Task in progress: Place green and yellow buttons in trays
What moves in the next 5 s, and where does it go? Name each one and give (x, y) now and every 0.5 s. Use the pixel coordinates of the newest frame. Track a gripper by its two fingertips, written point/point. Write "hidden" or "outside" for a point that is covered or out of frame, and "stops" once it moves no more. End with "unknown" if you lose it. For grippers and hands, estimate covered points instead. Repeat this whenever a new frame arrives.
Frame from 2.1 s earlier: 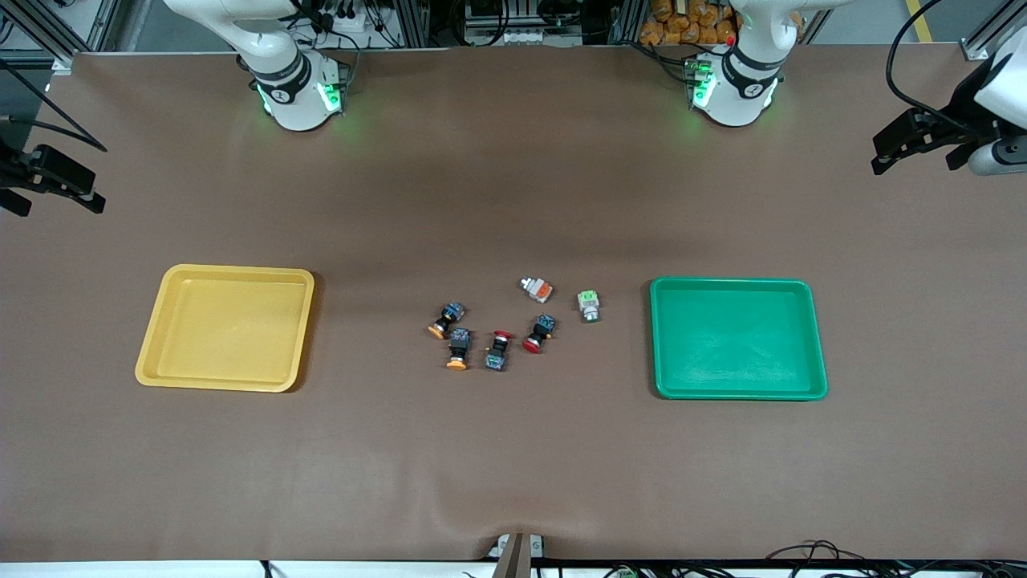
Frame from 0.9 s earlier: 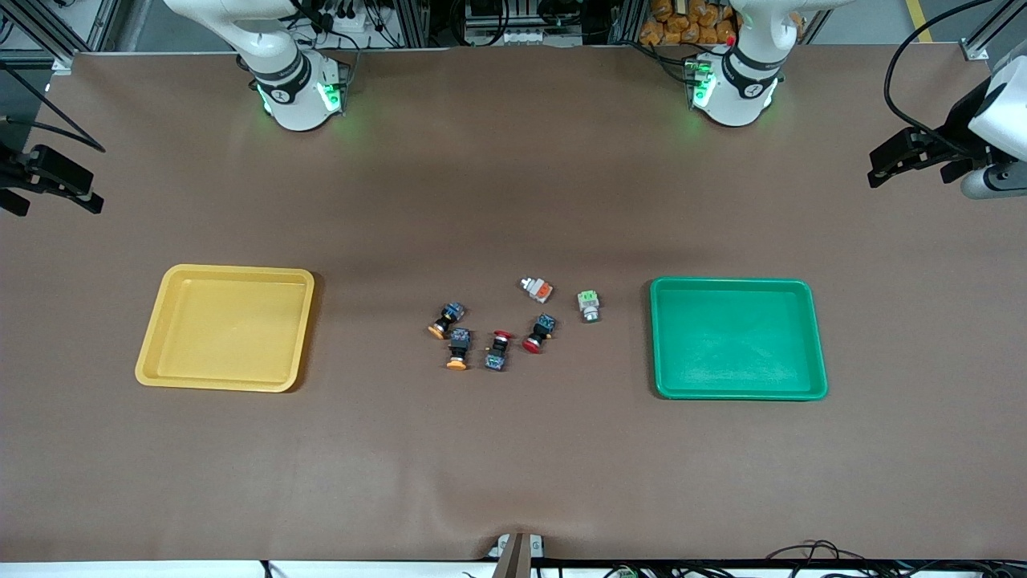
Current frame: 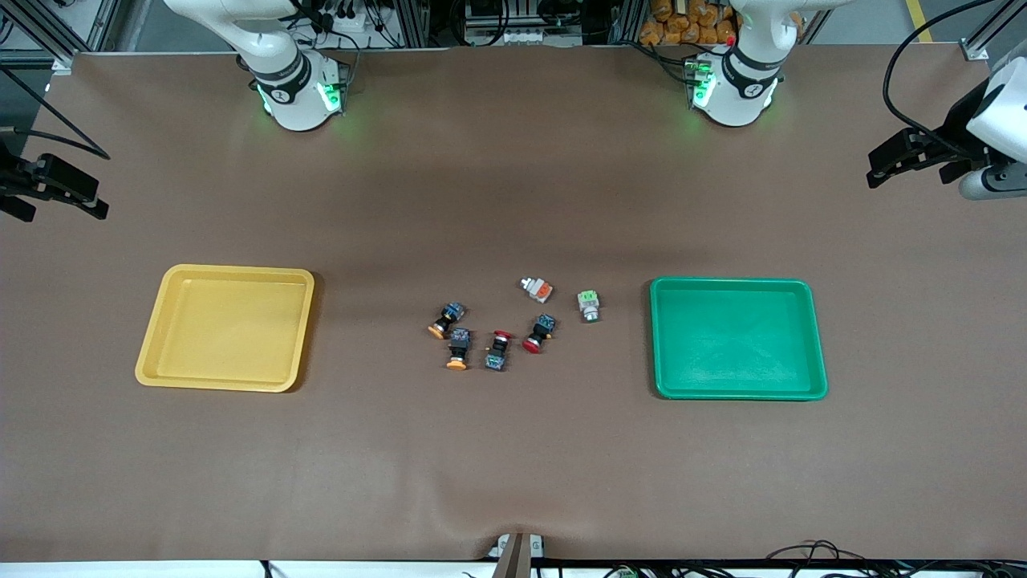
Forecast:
robot's left gripper: (871, 185)/(938, 180) (860, 187)/(926, 183) (853, 188)/(919, 184) (826, 196)/(890, 192) (735, 235)/(792, 229) (670, 254)/(721, 246) (611, 273)/(658, 261) (575, 293)/(616, 281) (571, 306)/(608, 294) (584, 308)/(601, 303) (644, 323)/(662, 316)
robot's right gripper: (38, 216)/(105, 214) (39, 217)/(105, 214) (39, 217)/(106, 214) (39, 218)/(106, 215) (39, 218)/(106, 215) (45, 223)/(110, 220) (73, 248)/(135, 247) (86, 256)/(146, 260) (132, 250)/(188, 265) (176, 256)/(224, 277) (233, 266)/(276, 293)

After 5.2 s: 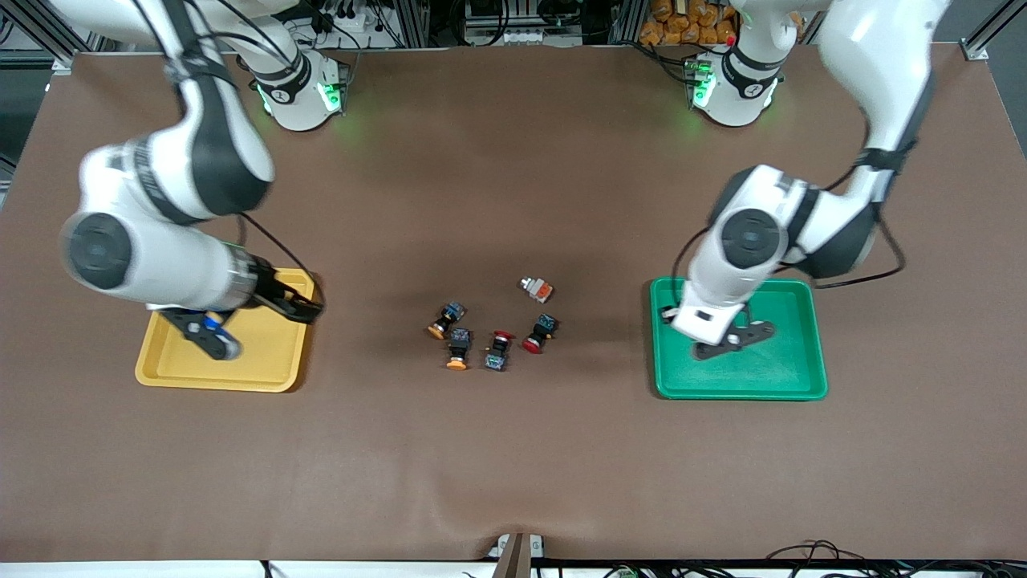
yellow-capped black button: (446, 320) (446, 320) (446, 320) (446, 320) (434, 319) (396, 316) (331, 318) (255, 321) (226, 324) stops
robot's left gripper: (681, 324)/(700, 317) (738, 321)/(758, 315) (761, 325)/(780, 319) (765, 336)/(783, 329) (760, 341)/(802, 326) (746, 334)/(791, 320) (695, 325)/(738, 308) (620, 313)/(662, 295) (583, 309)/(624, 291) (558, 310)/(599, 291) (549, 310)/(590, 292)
robot's right gripper: (277, 276)/(316, 307) (372, 296)/(404, 328) (411, 298)/(440, 328) (424, 297)/(451, 325) (438, 307)/(448, 318) (411, 305)/(422, 315) (315, 313)/(329, 322) (245, 317)/(260, 323) (206, 326)/(220, 330) (201, 320)/(223, 325) (192, 319)/(234, 329)

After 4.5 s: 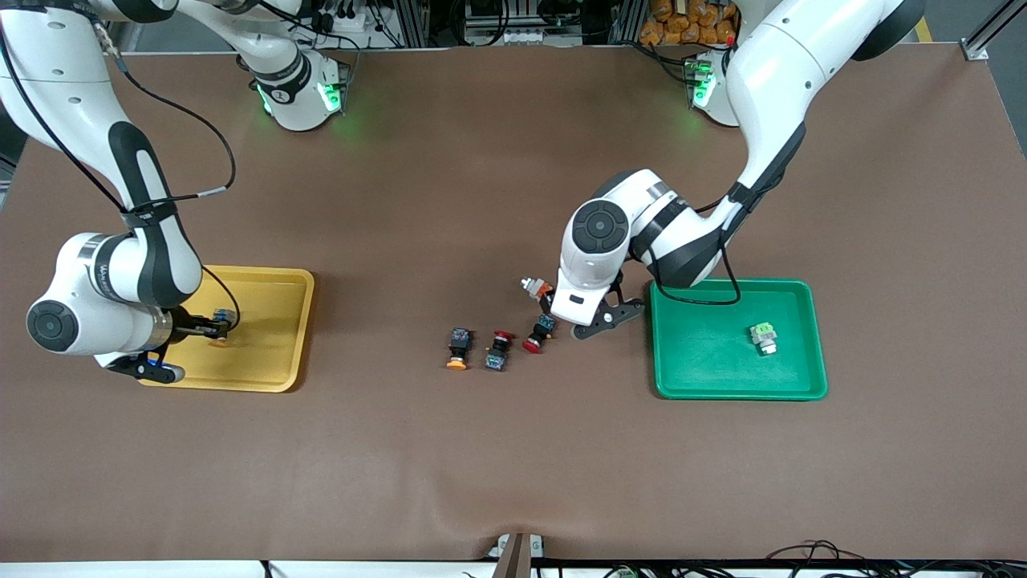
white button with orange block: (538, 289) (538, 289) hidden hidden hidden hidden hidden hidden hidden (566, 305) (649, 318)
robot's left gripper: (558, 310)/(598, 291) (549, 311)/(589, 293) (539, 311)/(579, 294) (535, 311)/(576, 294) (533, 312)/(573, 296) (521, 308)/(560, 292) (529, 304)/(562, 281) (529, 303)/(553, 283) (535, 303)/(548, 291) (571, 311)/(586, 299) (650, 326)/(667, 314)
robot's right gripper: (200, 320)/(224, 326) (192, 319)/(234, 329) (222, 321)/(264, 337) (271, 321)/(311, 343) (300, 328)/(338, 351) (316, 331)/(352, 356) (350, 342)/(383, 369) (397, 349)/(427, 376) (431, 347)/(460, 371) (448, 345)/(475, 362) (443, 350)/(466, 361)

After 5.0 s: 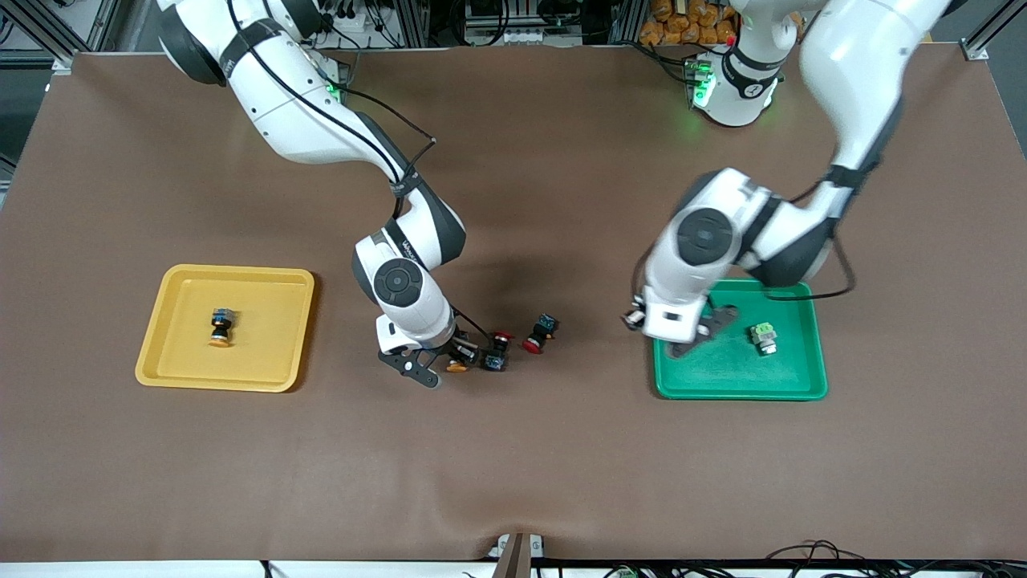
white button with orange block: (640, 318) (727, 323) (719, 333) (714, 340) stops
yellow-capped black button: (459, 350) (452, 350) (368, 349) (293, 344) (256, 336) (263, 339) stops
robot's left gripper: (640, 323)/(657, 311) (721, 336)/(738, 326) (711, 343)/(731, 331) (720, 349)/(759, 330) (765, 340)/(814, 324) (812, 331)/(869, 314) (840, 317)/(901, 304) (857, 296)/(922, 286) (867, 253)/(929, 243) (848, 203)/(910, 192) (836, 179)/(898, 171)
robot's right gripper: (444, 350)/(466, 361) (443, 355)/(456, 361) (373, 358)/(387, 364) (287, 351)/(303, 355) (239, 339)/(254, 342) (212, 349)/(254, 355) (146, 355)/(198, 363) (104, 303)/(165, 315) (68, 228)/(131, 241) (74, 212)/(137, 222) (43, 216)/(110, 219)

